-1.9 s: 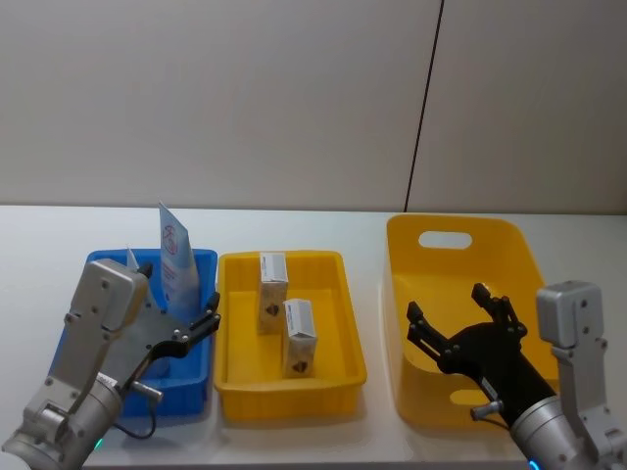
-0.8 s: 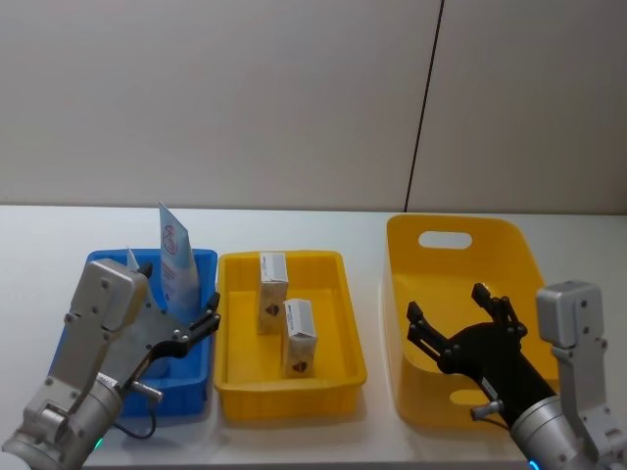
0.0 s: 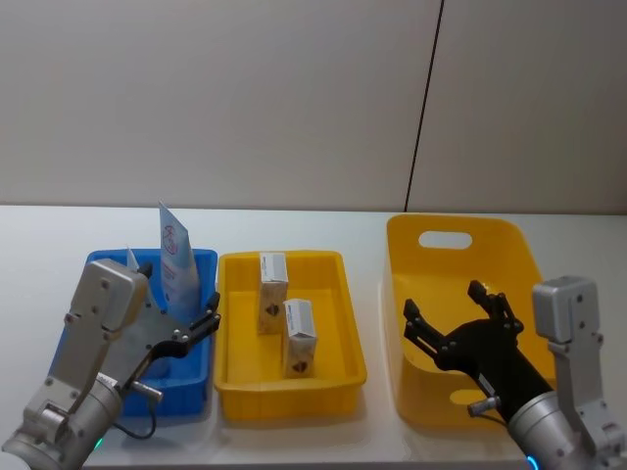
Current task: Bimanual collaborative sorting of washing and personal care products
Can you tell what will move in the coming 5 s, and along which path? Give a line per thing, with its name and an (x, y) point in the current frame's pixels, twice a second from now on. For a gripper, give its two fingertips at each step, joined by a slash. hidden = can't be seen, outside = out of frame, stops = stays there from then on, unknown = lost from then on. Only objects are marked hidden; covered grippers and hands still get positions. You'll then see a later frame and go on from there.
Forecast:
robot's right gripper: (407, 304)/(470, 285) (388, 287)/(451, 268) (346, 291)/(407, 274) (304, 301)/(362, 282) (278, 316)/(334, 296) (270, 329)/(325, 309) (268, 337)/(322, 316) (267, 339)/(321, 318) (277, 335)/(310, 323) (285, 332)/(302, 326) (285, 333)/(302, 326)

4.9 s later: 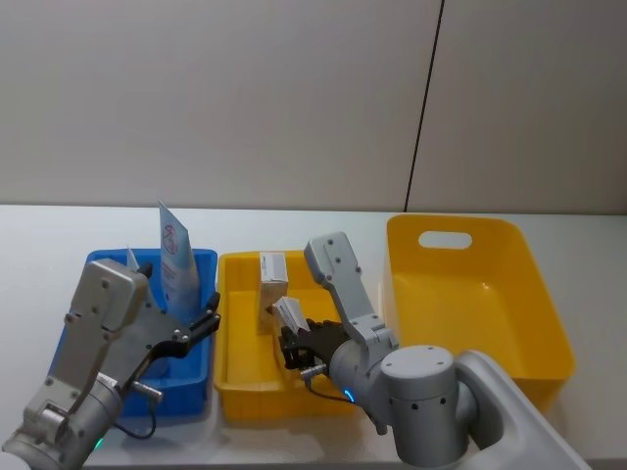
small white and beige carton: (292, 338) (290, 330) (298, 278) (352, 238) (444, 243) (479, 272) (469, 299) (460, 327) (459, 322) (460, 310) (460, 310)
robot's left gripper: (152, 267)/(215, 298) (152, 267)/(215, 298) (152, 267)/(215, 298) (152, 266)/(215, 298) (152, 267)/(215, 298) (152, 267)/(215, 298) (152, 267)/(215, 298) (152, 267)/(215, 298) (152, 267)/(215, 298) (141, 274)/(204, 304) (120, 283)/(184, 308)
robot's right gripper: (285, 332)/(302, 326) (284, 321)/(300, 315) (289, 273)/(303, 268) (349, 218)/(364, 214) (457, 232)/(473, 228) (509, 253)/(525, 250) (494, 249)/(508, 246) (475, 247)/(503, 242) (457, 249)/(514, 240) stops

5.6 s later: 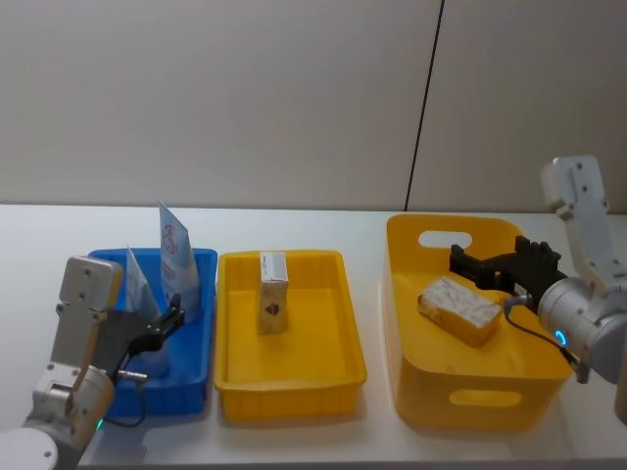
blue and white cream tube: (146, 314) (146, 314) (151, 313) (157, 311) (158, 310) (158, 310) (171, 271) (187, 222) (208, 179) (234, 151) (256, 137)
robot's left gripper: (113, 284)/(176, 300) (121, 283)/(182, 296) (132, 283)/(179, 293) (146, 287)/(166, 290) (149, 288)/(163, 290) (149, 288)/(163, 290) (148, 270)/(162, 273) (166, 200)/(180, 204) (206, 151)/(220, 157) (231, 119)/(245, 127) (260, 102)/(274, 111)
robot's right gripper: (454, 250)/(515, 239) (454, 250)/(515, 239) (454, 250)/(515, 240) (454, 250)/(515, 240) (454, 250)/(515, 240) (454, 250)/(515, 240) (454, 250)/(515, 240) (451, 248)/(512, 236) (423, 229)/(481, 210) (386, 211)/(439, 184) (338, 212)/(385, 173)

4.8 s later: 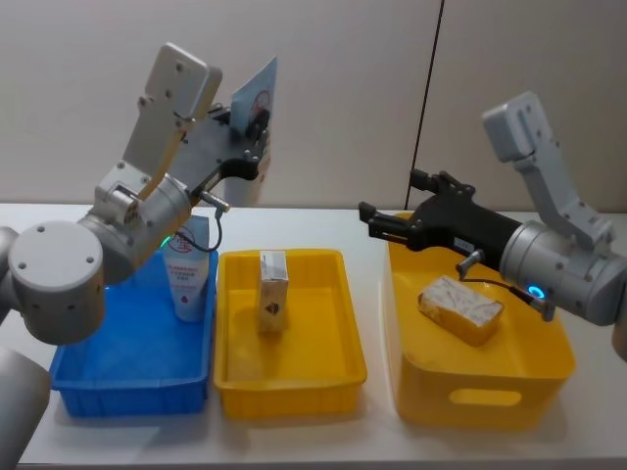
blue and white cream tube: (250, 136) (265, 140) (281, 143) (285, 144) (288, 149) (288, 152) (286, 155) (284, 154) (282, 155) (315, 150) (372, 142)
robot's left gripper: (250, 106)/(264, 114) (270, 103)/(284, 112) (281, 112)/(295, 121) (285, 112)/(299, 122) (289, 118)/(303, 128) (291, 123)/(305, 133) (291, 124)/(304, 134) (290, 125)/(304, 135) (290, 123)/(309, 137) (278, 114)/(326, 148) (271, 109)/(331, 152)
robot's right gripper: (359, 209)/(409, 175) (315, 213)/(359, 167) (290, 208)/(333, 157) (271, 210)/(315, 161) (253, 204)/(296, 157) (242, 194)/(280, 154) (247, 183)/(268, 162) (248, 180)/(265, 163) (247, 180)/(263, 164) (250, 177)/(262, 164) (310, 161)/(322, 151)

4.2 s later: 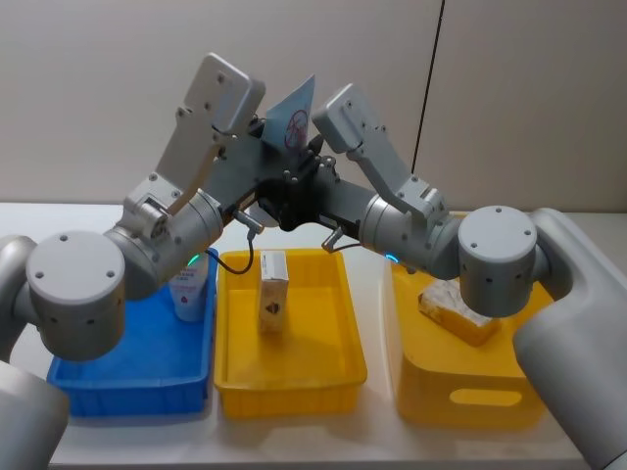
blue and white cream tube: (281, 155) (338, 147) (395, 138) (436, 143) (468, 157) (463, 189) (464, 231) (448, 293) (442, 317) stops
robot's left gripper: (287, 120)/(317, 141) (273, 111)/(330, 151) stops
robot's right gripper: (248, 179)/(261, 165) (263, 172)/(275, 161) (349, 156)/(361, 146) (425, 154)/(438, 146) (446, 178)/(458, 171) (445, 212)/(456, 206) (450, 254)/(459, 249) (452, 289)/(474, 278) (448, 303)/(488, 284) stops

